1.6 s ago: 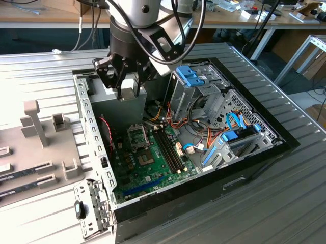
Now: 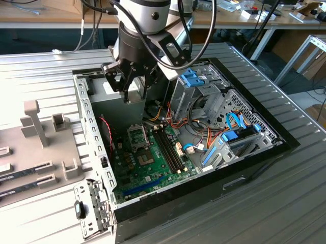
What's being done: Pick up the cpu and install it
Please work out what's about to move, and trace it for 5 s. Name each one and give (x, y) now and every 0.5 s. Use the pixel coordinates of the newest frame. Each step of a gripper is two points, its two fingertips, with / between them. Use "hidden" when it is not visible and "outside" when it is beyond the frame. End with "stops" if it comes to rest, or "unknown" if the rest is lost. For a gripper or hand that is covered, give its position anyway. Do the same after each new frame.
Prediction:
silver square CPU: (134, 97) (136, 98) (137, 99) (139, 99) (141, 99) (142, 98) (144, 99) (146, 104) (148, 109) (150, 114) (151, 118)
gripper: (141, 96)/(126, 99) (143, 97)/(128, 100) (145, 98)/(130, 101) (147, 98)/(132, 101) (148, 99)/(134, 102) (149, 98)/(134, 101) (150, 98)/(135, 101) (153, 103)/(138, 107) (155, 108)/(140, 112) (156, 113)/(141, 117) (157, 118)/(142, 122)

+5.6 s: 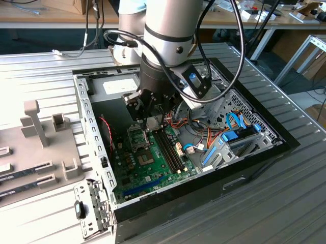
silver square CPU: (153, 123) (154, 126) (155, 129) (155, 131) (155, 133) (155, 134) (155, 135) (156, 135) stops
gripper: (159, 123)/(144, 127) (159, 126)/(145, 130) (160, 128)/(145, 132) (160, 130)/(146, 135) (161, 132)/(146, 136) (161, 133)/(147, 137) (161, 134)/(147, 138) (161, 134)/(147, 138) (161, 134)/(147, 139) (162, 136)/(148, 140) (163, 137)/(148, 141)

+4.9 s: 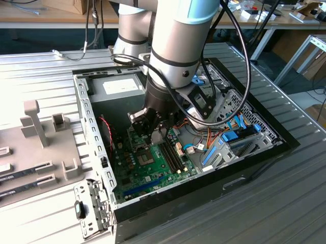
silver square CPU: (156, 137) (158, 139) (159, 140) (159, 141) (160, 142) (161, 142) (162, 143) (162, 142) (163, 141) stops
gripper: (163, 137)/(148, 141) (164, 138)/(149, 143) (164, 139)/(150, 144) (165, 140)/(151, 145) (166, 141)/(151, 145) (167, 141)/(152, 146) (167, 142)/(153, 146) (168, 142)/(153, 147) (169, 141)/(155, 146) (169, 138)/(155, 143) (170, 138)/(156, 143)

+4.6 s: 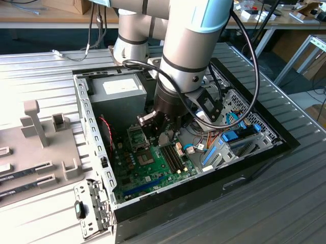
silver square CPU: (164, 139) (164, 139) (164, 140) (162, 142) (158, 144) (153, 146) (152, 148) (150, 151) (148, 153) (147, 156) (146, 157)
gripper: (169, 138)/(156, 143) (170, 138)/(156, 143) (169, 139)/(155, 144) (168, 141)/(154, 146) (164, 143)/(150, 147) (159, 146)/(145, 150) (154, 149)/(140, 153) (153, 152)/(139, 156) (152, 154)/(139, 158) stops

